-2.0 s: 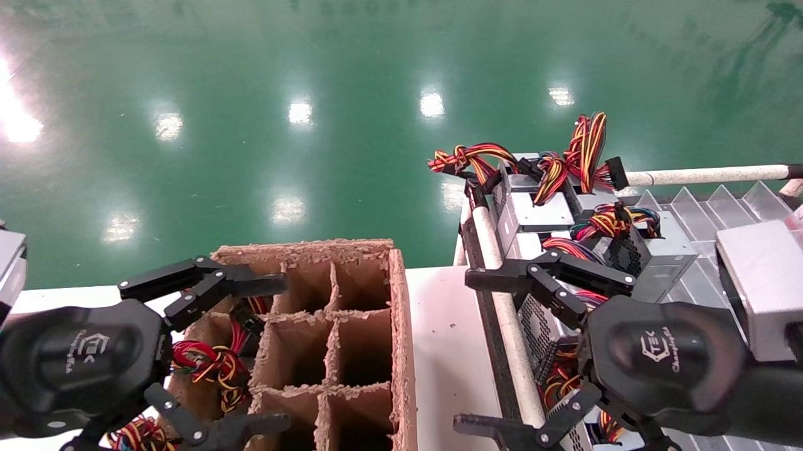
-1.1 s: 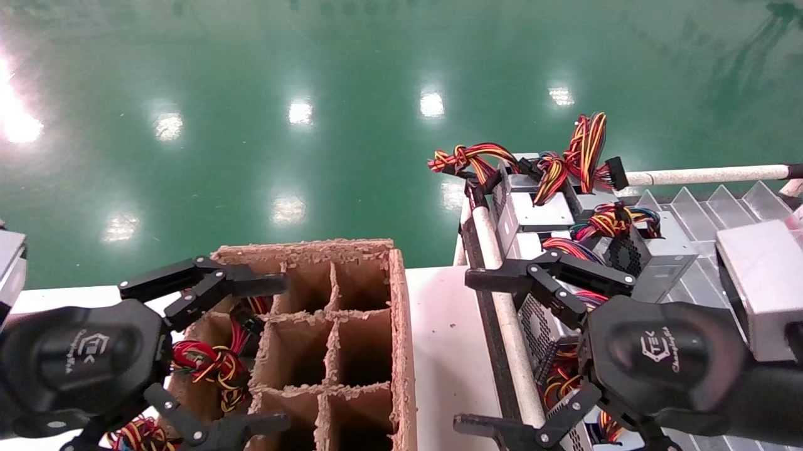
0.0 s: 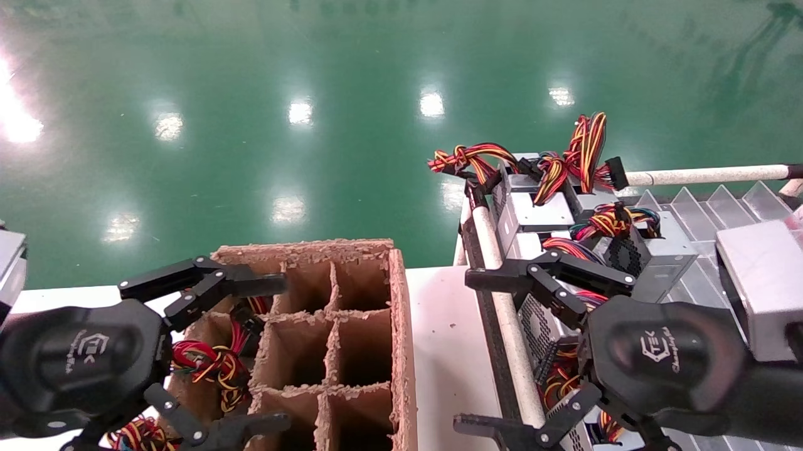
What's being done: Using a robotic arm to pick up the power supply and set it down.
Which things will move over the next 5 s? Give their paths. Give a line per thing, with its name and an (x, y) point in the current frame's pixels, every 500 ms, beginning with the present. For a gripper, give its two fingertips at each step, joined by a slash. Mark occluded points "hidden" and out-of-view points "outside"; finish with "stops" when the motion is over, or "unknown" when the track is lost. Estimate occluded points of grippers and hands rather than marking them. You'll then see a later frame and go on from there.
robot's left gripper: (266, 415)/(267, 296) (266, 415)/(267, 296) (266, 415)/(267, 296) (266, 414)/(268, 297) (273, 404)/(273, 302) (285, 377)/(284, 321) (289, 356)/(289, 338) stops
robot's right gripper: (489, 416)/(491, 303) (489, 416)/(491, 303) (489, 416)/(491, 303) (482, 421)/(485, 310) (416, 429)/(423, 334) outside/(313, 415) outside outside outside outside outside

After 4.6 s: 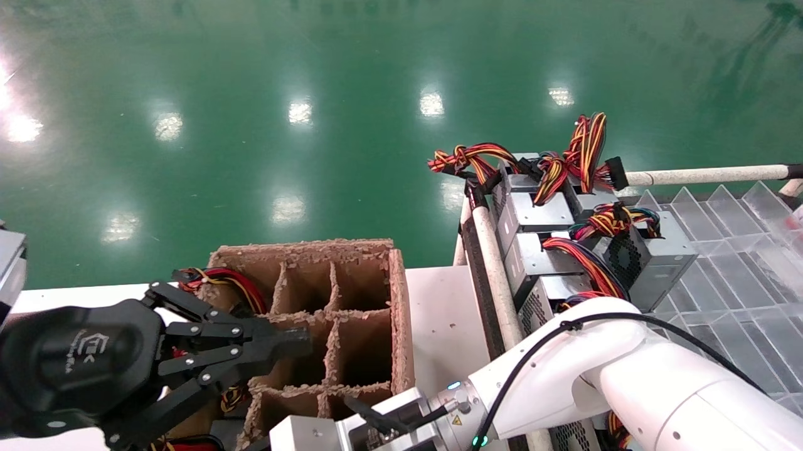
gray power supply with colored cables: hidden hidden hidden hidden hidden hidden (285, 437) (483, 387) (654, 327) (726, 320) (754, 343)
robot's right gripper: outside outside outside outside outside outside (305, 438)/(304, 421) (543, 338)/(542, 322) (768, 180)/(770, 169) outside outside

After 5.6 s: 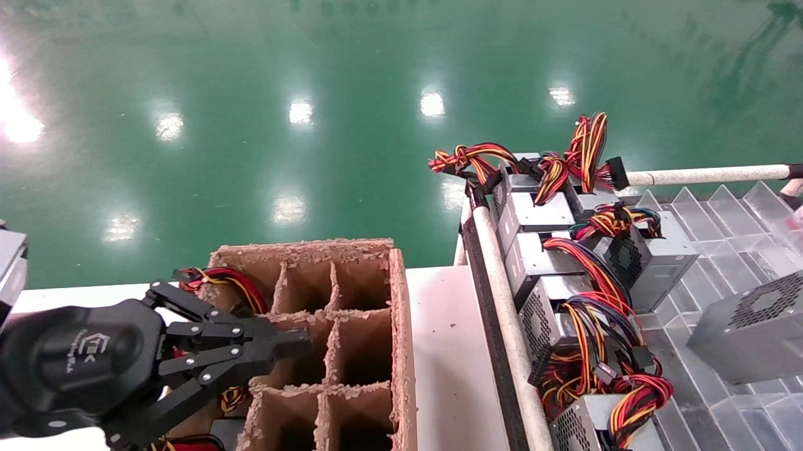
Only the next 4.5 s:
gray power supply with colored cables: (762, 328) (764, 332) (711, 323) (707, 321) (703, 319) (696, 318) (691, 315) stops
robot's left gripper: (290, 350)/(290, 344) (290, 350)/(290, 344) (290, 350)/(290, 344) (290, 350)/(290, 344) (290, 350)/(290, 344) (290, 350)/(290, 344) (290, 350)/(290, 344) (290, 350)/(290, 344) (290, 353)/(289, 341) (287, 370)/(286, 326)
robot's right gripper: outside outside (724, 245)/(725, 240) (702, 237)/(703, 232) (716, 263)/(717, 258) (714, 263)/(715, 256) (715, 252)/(720, 225) (670, 266)/(677, 206) (595, 310)/(598, 228) (539, 350)/(540, 258)

